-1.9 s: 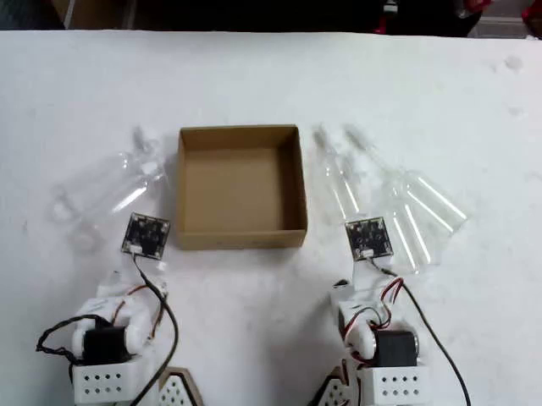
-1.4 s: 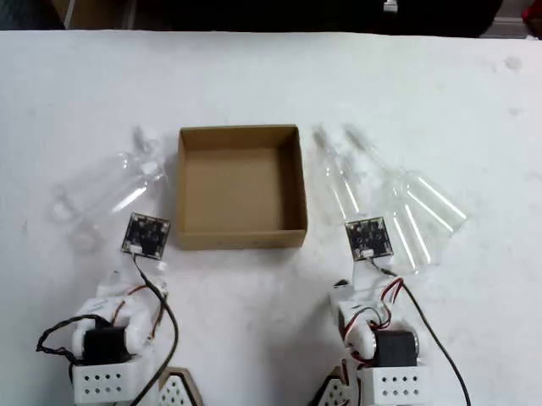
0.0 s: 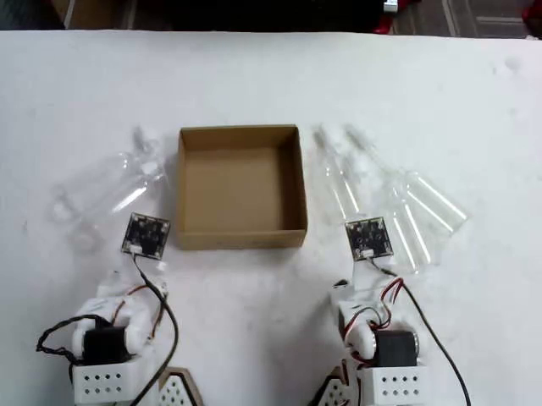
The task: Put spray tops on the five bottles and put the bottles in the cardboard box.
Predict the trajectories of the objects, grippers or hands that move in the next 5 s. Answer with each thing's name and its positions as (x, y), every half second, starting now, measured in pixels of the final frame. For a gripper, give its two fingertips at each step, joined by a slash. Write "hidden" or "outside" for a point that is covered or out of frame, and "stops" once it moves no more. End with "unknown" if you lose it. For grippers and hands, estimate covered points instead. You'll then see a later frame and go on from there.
left gripper: (119, 274)/(128, 277) (119, 274)/(128, 277) (119, 274)/(128, 277) (119, 274)/(128, 277) (119, 274)/(128, 277) (119, 274)/(128, 277) (119, 274)/(128, 277) (119, 274)/(128, 276) (118, 263)/(127, 267) (117, 247)/(124, 252) (112, 229)/(119, 235)

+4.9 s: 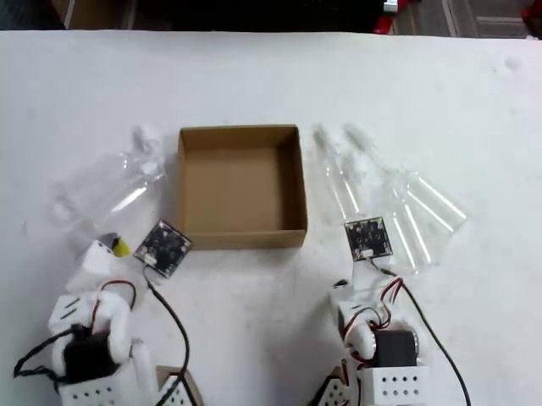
white spray top: (150, 168) (150, 168) (150, 168) (150, 168) (150, 168) (150, 168) (150, 168) (151, 170) (158, 178) stops
left gripper: (115, 233)/(122, 239) (101, 209)/(107, 217) (87, 186)/(93, 194) (101, 156)/(108, 166) (122, 136)/(134, 148) (125, 138)/(146, 151) (123, 150)/(141, 163) (122, 154)/(139, 166) (126, 155)/(140, 165) (122, 142)/(138, 153) (112, 98)/(132, 113)

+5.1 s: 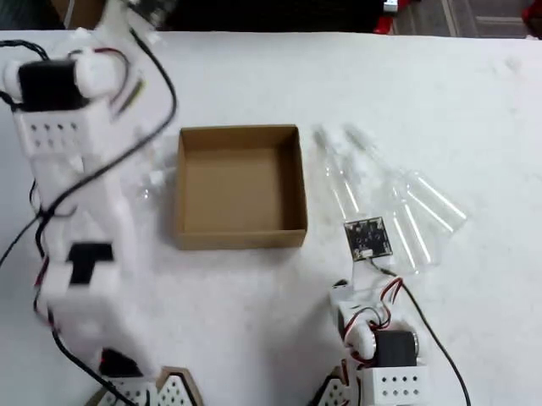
clear plastic bottle: hidden hidden (184, 147) (186, 136) (190, 139) (194, 141) (195, 143) stops
left gripper: (110, 90)/(130, 105) (184, 111)/(203, 124) (184, 97)/(197, 98) (179, 91)/(193, 91) (184, 90)/(198, 90) (189, 88)/(202, 88) (186, 87)/(209, 88) (182, 85)/(215, 87) (177, 83)/(222, 86) (131, 111)/(175, 134) (116, 153)/(155, 183)

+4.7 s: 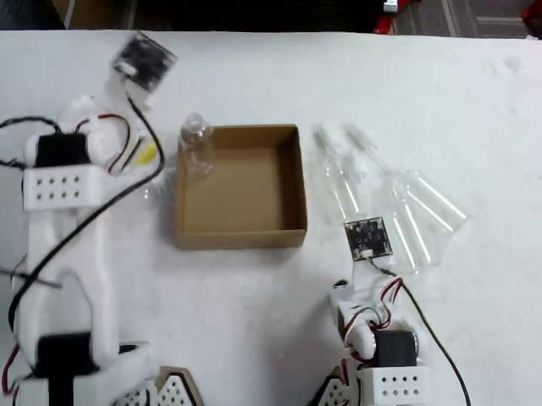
clear plastic bottle: (108, 214) (108, 214) hidden hidden hidden hidden hidden (119, 201) hidden hidden (193, 179)
left gripper: (108, 124)/(151, 157) (121, 172)/(158, 200) (128, 178)/(163, 201) (133, 181)/(168, 203) (135, 182)/(163, 200) (138, 183)/(158, 197) (139, 181)/(158, 194) (140, 168)/(161, 181) (134, 149)/(156, 163) (134, 149)/(154, 156) (173, 126)/(196, 130)

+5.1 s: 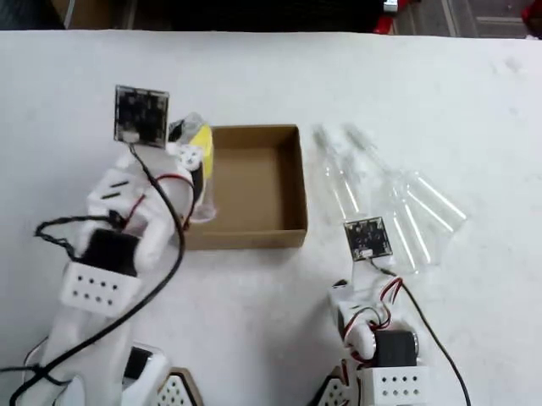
clear plastic bottle: (193, 179) (199, 184) (197, 189) (193, 191) (201, 194) (203, 195) (207, 198) (204, 198) (199, 196) stops
left gripper: (183, 120)/(207, 124) (193, 140)/(213, 140) (188, 151)/(208, 153) (182, 158)/(202, 160) (182, 159)/(218, 164) (183, 159)/(223, 166) (196, 166)/(235, 175) (199, 168)/(222, 172) (189, 165)/(209, 169) (188, 165)/(221, 172) (185, 162)/(227, 169)

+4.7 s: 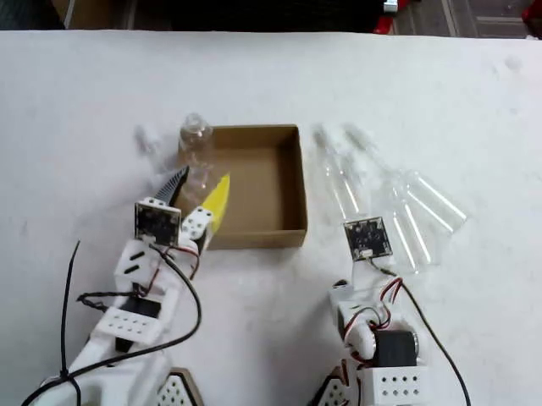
left gripper: (189, 166)/(229, 173) (183, 159)/(226, 165) (164, 159)/(209, 162) (92, 190)/(137, 179) (65, 220)/(107, 200) (79, 232)/(122, 214) (100, 230)/(144, 220) (119, 225)/(164, 226) stops
right gripper: (343, 281)/(351, 282) (343, 281)/(351, 282) (343, 281)/(351, 282) (343, 281)/(351, 282) (343, 281)/(351, 282) (343, 279)/(351, 280) (345, 252)/(354, 253) (362, 219)/(373, 218) (386, 214)/(397, 212) (377, 196)/(391, 192) (354, 176)/(372, 172)

